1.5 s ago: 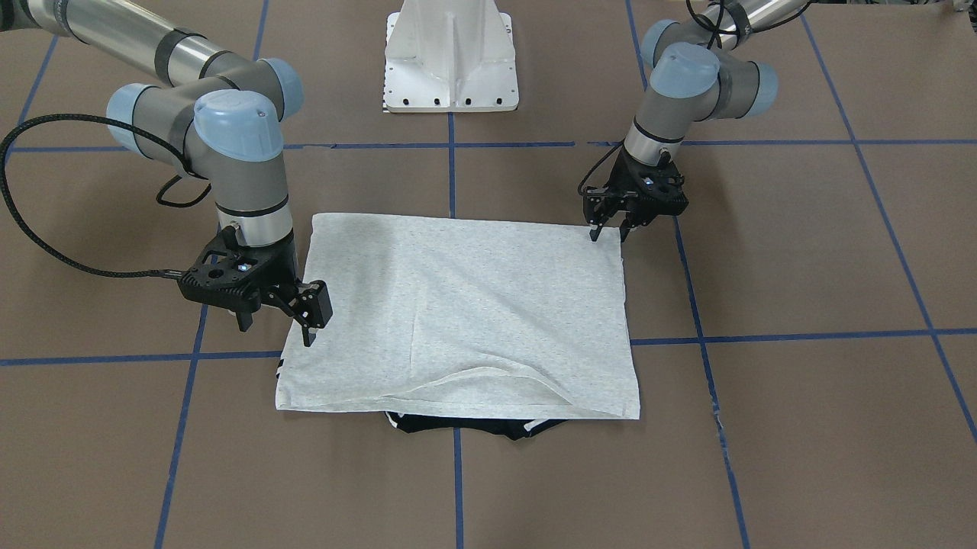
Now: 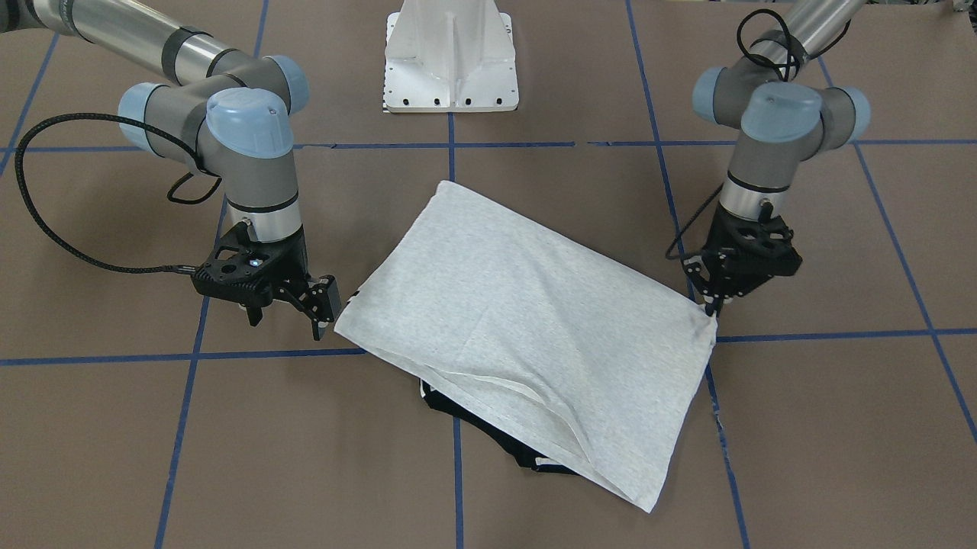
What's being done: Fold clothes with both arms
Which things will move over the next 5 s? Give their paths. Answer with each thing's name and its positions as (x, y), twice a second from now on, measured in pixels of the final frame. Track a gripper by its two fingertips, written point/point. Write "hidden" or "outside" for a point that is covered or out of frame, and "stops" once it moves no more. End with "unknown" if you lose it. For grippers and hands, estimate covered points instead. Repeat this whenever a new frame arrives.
grey shirt with black trim: (531, 339) (551, 357) (571, 375) (591, 392) (591, 393) (589, 392) (586, 387) (582, 375) (535, 347) (482, 317) (482, 317)
robot's left gripper: (708, 317)/(707, 317) (744, 449)/(743, 449) (759, 486)/(748, 485) (767, 442)/(708, 433) (760, 432)/(697, 423) (758, 431)/(695, 423) (749, 427)/(688, 419) (741, 423)/(681, 417) (740, 417)/(681, 410) (741, 409)/(682, 402) (741, 408)/(682, 400)
robot's right gripper: (318, 337)/(260, 324) (331, 330)/(274, 318) (359, 322)/(303, 310) (447, 353)/(395, 336) (486, 387)/(436, 369) (477, 391)/(441, 379) (465, 388)/(457, 386) (465, 348)/(462, 347) (412, 257)/(410, 257) (377, 254)/(375, 254) (390, 268)/(358, 265)

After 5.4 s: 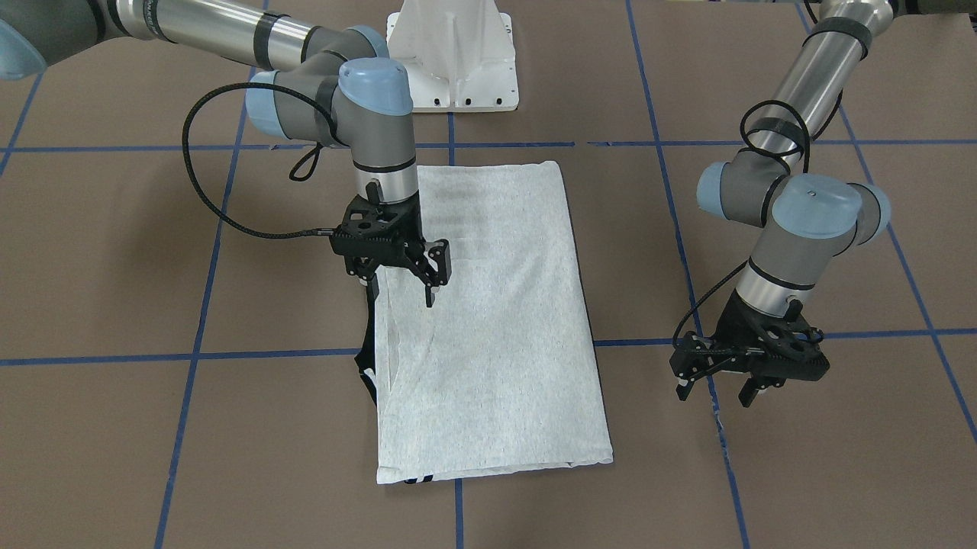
robot's left gripper: (738, 406)/(680, 399) (737, 406)/(679, 399) (735, 405)/(677, 398) (733, 404)/(675, 397) (732, 404)/(674, 397) (731, 403)/(672, 396) (715, 367)/(659, 354) (641, 244)/(596, 229) (584, 194)/(548, 187) (570, 188)/(538, 184) (559, 179)/(530, 175)
robot's right gripper: (429, 304)/(375, 298) (428, 349)/(390, 344) (417, 356)/(390, 352) (405, 357)/(402, 357) (391, 365)/(391, 365) (384, 370)/(376, 368) (404, 326)/(358, 323) (394, 219)/(342, 218) (393, 181)/(346, 180) stops

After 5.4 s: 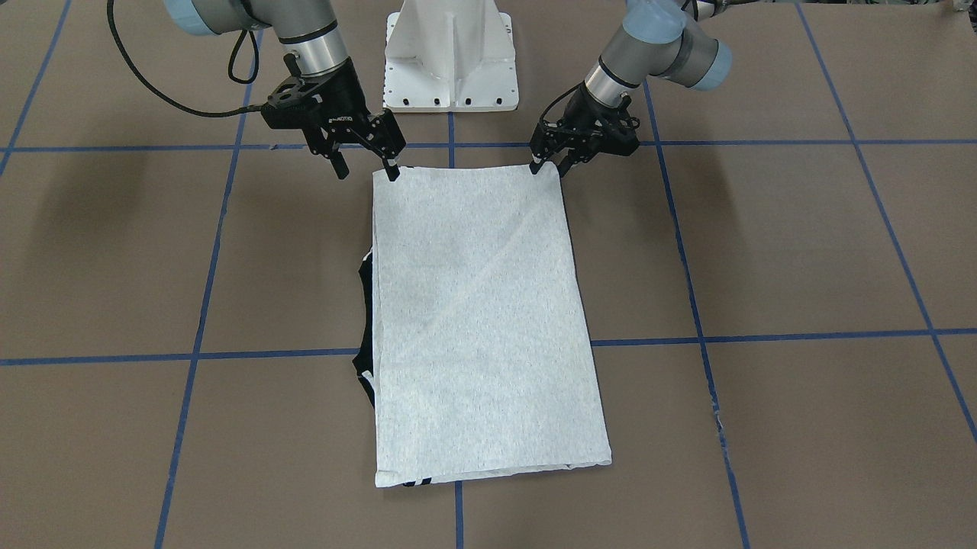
grey shirt with black trim: (479, 320) (479, 320) (479, 320) (479, 320) (479, 320) (479, 320) (479, 320) (479, 319) (479, 318) (479, 299) (479, 254)
robot's left gripper: (556, 178)/(530, 175) (552, 178)/(529, 175) (536, 177)/(535, 177) (530, 174)/(529, 174) (530, 174)/(528, 174) (530, 174)/(528, 174) (530, 174)/(528, 174) (529, 174)/(528, 174) (529, 174)/(527, 173) (518, 118)/(517, 117) (526, 27)/(524, 26)
robot's right gripper: (394, 180)/(347, 179) (395, 179)/(348, 178) (397, 179)/(355, 175) (401, 184)/(370, 175) (417, 187)/(387, 177) (420, 187)/(390, 177) (424, 190)/(394, 181) (426, 191)/(401, 182) (414, 188)/(412, 187) (410, 138)/(408, 137) (392, 60)/(390, 59)

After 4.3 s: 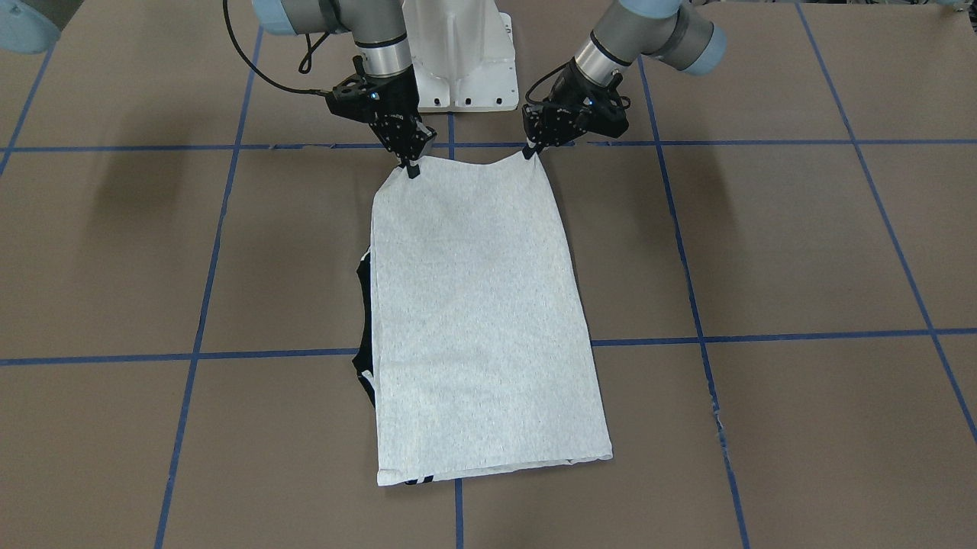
grey shirt with black trim: (479, 317) (479, 271) (479, 226) (481, 213) (484, 235) (487, 256) stops
robot's left gripper: (524, 156)/(523, 156) (524, 47)/(522, 47) (522, 46)/(520, 45) (534, 142)/(532, 142) (559, 229)/(557, 229) (573, 278)/(571, 279) (578, 285)/(576, 285) (618, 294)/(580, 290) (641, 297)/(585, 290) stops
robot's right gripper: (414, 173)/(412, 173) (395, 72)/(392, 72) (404, 72)/(401, 71) (432, 149)/(429, 148) (441, 207)/(438, 206) (448, 249)/(445, 248) (442, 274)/(438, 272) (448, 286)/(407, 276) (473, 288)/(420, 275) (467, 300)/(433, 291) (460, 297)/(437, 291)

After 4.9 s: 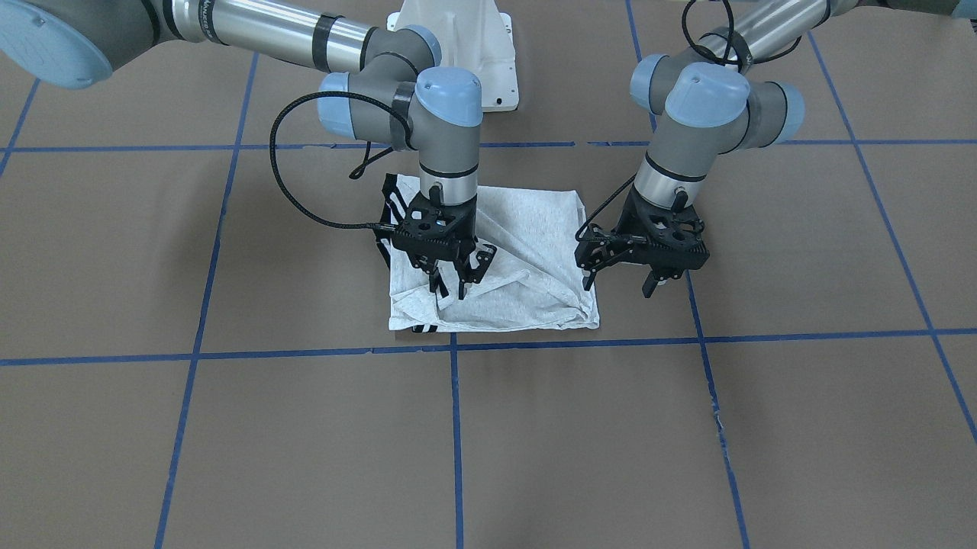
robot's left gripper: (640, 297)/(584, 289) (640, 297)/(585, 290) (639, 296)/(584, 289) (635, 295)/(580, 287) (619, 274)/(572, 261) (571, 233)/(533, 220) (557, 224)/(525, 213) (541, 219)/(538, 218) (551, 217)/(549, 216) (561, 212)/(554, 209) (564, 211)/(563, 210)
robot's right gripper: (463, 297)/(435, 290) (444, 302)/(442, 301) (411, 337)/(409, 336) (411, 356)/(384, 347) (420, 347)/(358, 338) (407, 338)/(345, 330) stops

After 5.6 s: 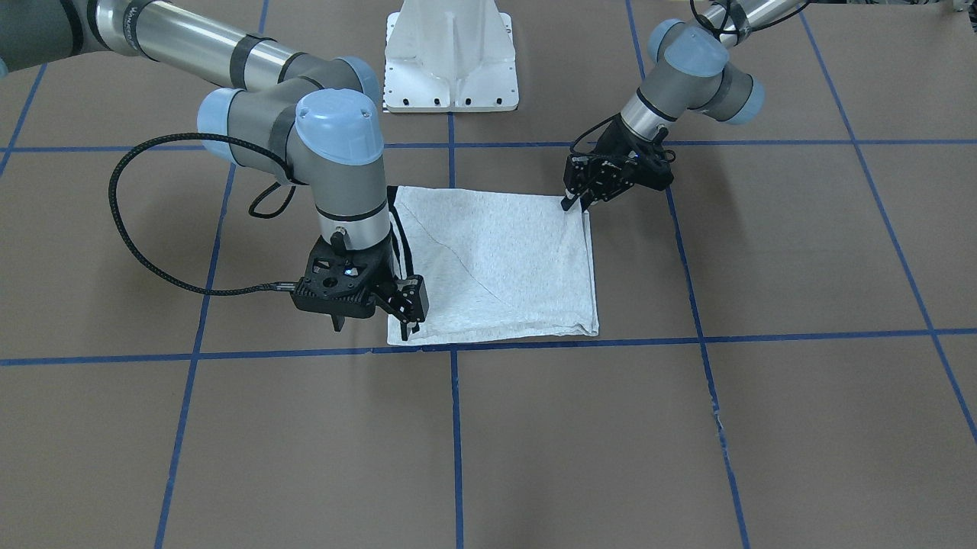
robot's left gripper: (569, 214)/(565, 213) (585, 192)/(552, 179) (561, 210)/(526, 197) (582, 223)/(547, 212) (590, 211)/(553, 198) (706, 207)/(662, 191) (963, 203)/(897, 187) outside outside outside outside
robot's right gripper: (404, 336)/(343, 328) (405, 336)/(343, 328) (402, 337)/(341, 328) (401, 337)/(340, 328) (398, 331)/(337, 324) (278, 294)/(211, 298) (44, 253)/outside outside outside stops

